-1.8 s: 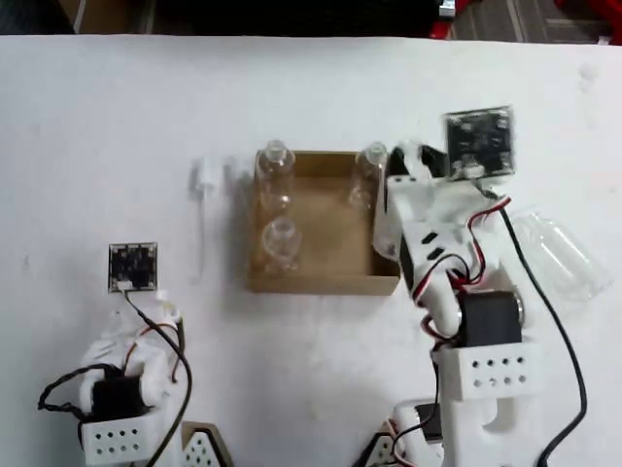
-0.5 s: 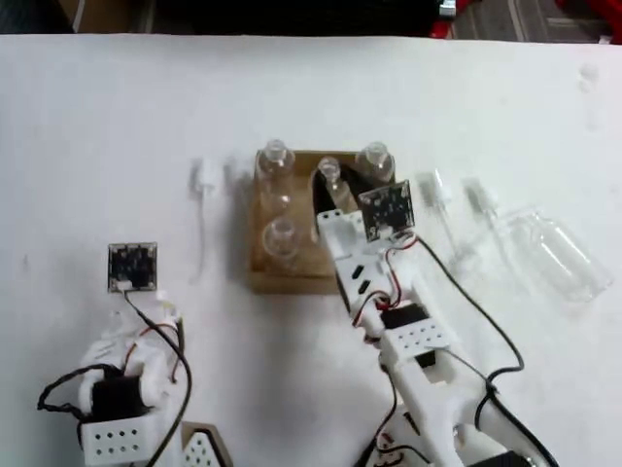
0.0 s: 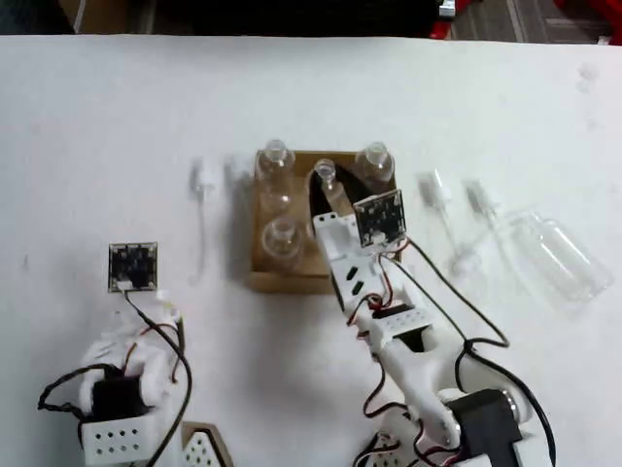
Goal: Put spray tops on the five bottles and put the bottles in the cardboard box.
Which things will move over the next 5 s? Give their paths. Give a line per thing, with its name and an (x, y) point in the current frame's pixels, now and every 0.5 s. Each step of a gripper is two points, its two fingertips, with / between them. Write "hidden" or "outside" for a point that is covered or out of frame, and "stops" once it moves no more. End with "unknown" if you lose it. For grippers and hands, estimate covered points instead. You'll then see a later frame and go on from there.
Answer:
right gripper: (314, 170)/(335, 164) (319, 170)/(349, 162) (407, 178)/(442, 179) (494, 187)/(536, 195) (555, 221)/(598, 239) (570, 277)/(612, 303) (566, 255)/(617, 262) (558, 216)/(599, 204) (534, 219)/(571, 197) (524, 226)/(550, 208) (541, 211)/(564, 196)

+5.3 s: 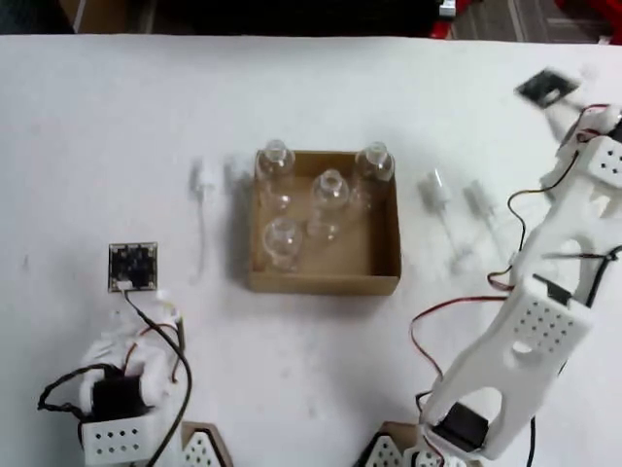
clear plastic bottle: hidden hidden (420, 212) hidden hidden hidden hidden hidden hidden (378, 252) (378, 252)
left gripper: (148, 304)/(167, 306) (148, 304)/(167, 306) (148, 304)/(167, 306) (148, 304)/(167, 306) (148, 304)/(167, 306) (148, 304)/(167, 306) (148, 304)/(167, 306) (148, 304)/(167, 306) (148, 304)/(167, 306) (141, 300)/(160, 302) (105, 277)/(125, 279)
right gripper: (554, 198)/(577, 185) (513, 179)/(538, 170) (434, 165)/(457, 160) (372, 187)/(397, 182) (360, 190)/(384, 185) (363, 180)/(388, 177) (365, 196)/(389, 192) (364, 214)/(389, 210) (367, 215)/(395, 211) (383, 226)/(429, 206) (460, 229)/(508, 233)

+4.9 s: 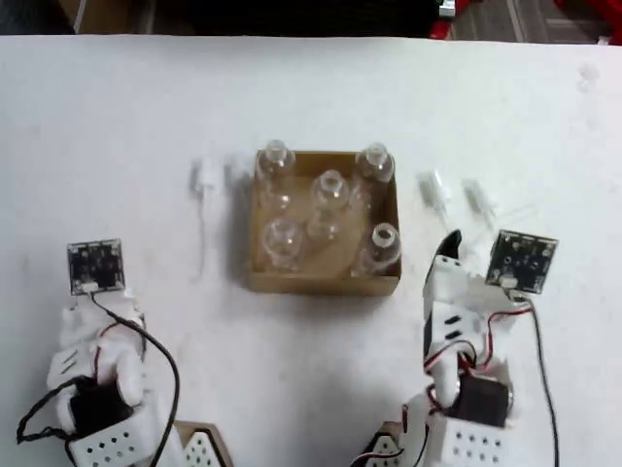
white spray top with tube: (244, 193) (244, 193) (244, 193) (244, 193) (244, 193) (241, 195) (231, 189) hidden hidden (208, 44) (247, 42)
left gripper: (105, 290)/(124, 292) (104, 226)/(125, 228) (158, 175)/(196, 177) (186, 168)/(225, 166) (214, 161)/(254, 156) (223, 168)/(253, 163) (212, 148)/(231, 149) (206, 111)/(230, 112) (201, 70)/(229, 70) (197, 22)/(226, 21) (236, 15)/(265, 14)

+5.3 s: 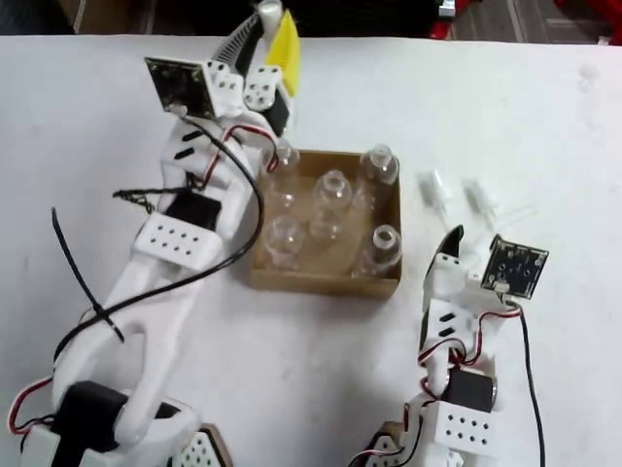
white spray top with tube: (271, 41) (259, 50) (261, 60) (276, 100) (284, 130) (283, 143) (282, 153) stops
left gripper: (259, 11)/(288, 10) (244, 23)/(273, 21) (248, 37)/(274, 37) (267, 75)/(290, 77) (277, 99)/(300, 103) (273, 105)/(300, 109) (251, 109)/(282, 111) (171, 117)/(206, 111) (177, 146)/(212, 141) (189, 163)/(220, 159) (185, 146)/(207, 146)

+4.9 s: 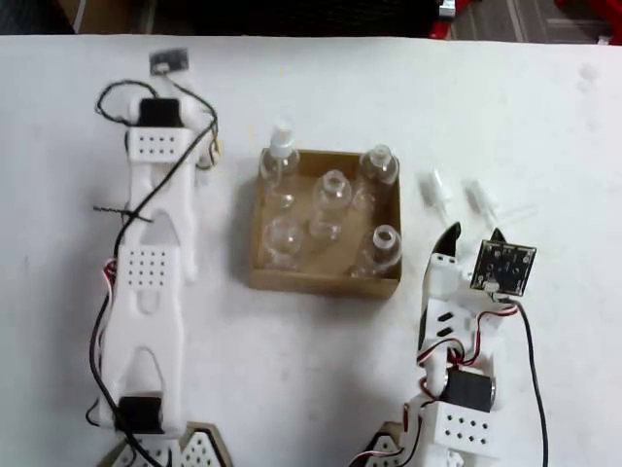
white spray top with tube: hidden hidden hidden hidden (253, 161) (257, 163) (262, 166) (266, 162) (270, 149) (278, 177) hidden
left gripper: (189, 156)/(210, 156) (173, 109)/(196, 109) (194, 112)/(223, 113) (215, 116)/(249, 117) (233, 119)/(271, 121) (239, 123)/(275, 127) (246, 127)/(279, 133) (252, 125)/(284, 131) (259, 114)/(289, 120) (266, 146)/(296, 150) (267, 158)/(300, 165)

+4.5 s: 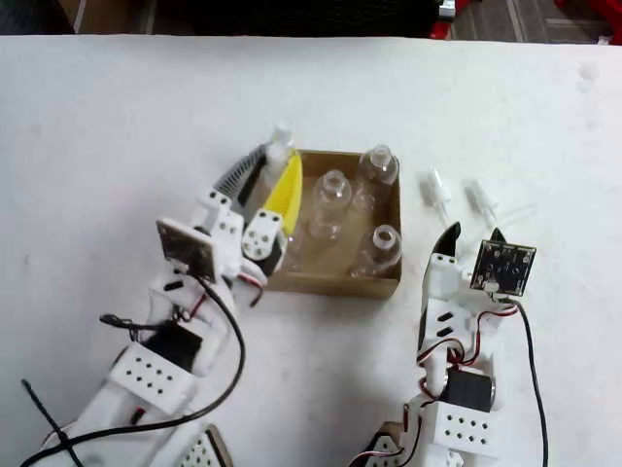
white spray top with tube: (278, 177) hidden hidden hidden hidden hidden (286, 228) stops
white spray top with tube: (492, 222) (492, 222) (492, 222) (492, 222) hidden hidden hidden hidden hidden hidden (558, 31)
left gripper: (266, 146)/(296, 150) (267, 158)/(300, 165) (268, 171)/(304, 180) (259, 185)/(297, 196) (235, 203)/(273, 211) (211, 221)/(249, 226) (198, 232)/(236, 236) (202, 234)/(240, 238) (197, 234)/(234, 238) (186, 233)/(223, 236) (175, 232)/(211, 234)
right gripper: (460, 222)/(498, 228) (460, 222)/(498, 228) (460, 222)/(498, 228) (462, 217)/(500, 221) (468, 204)/(506, 205) (474, 191)/(512, 190) (476, 186)/(511, 182) (470, 194)/(501, 188) (484, 156)/(515, 150) (511, 86)/(545, 84) (538, 17)/(574, 18)

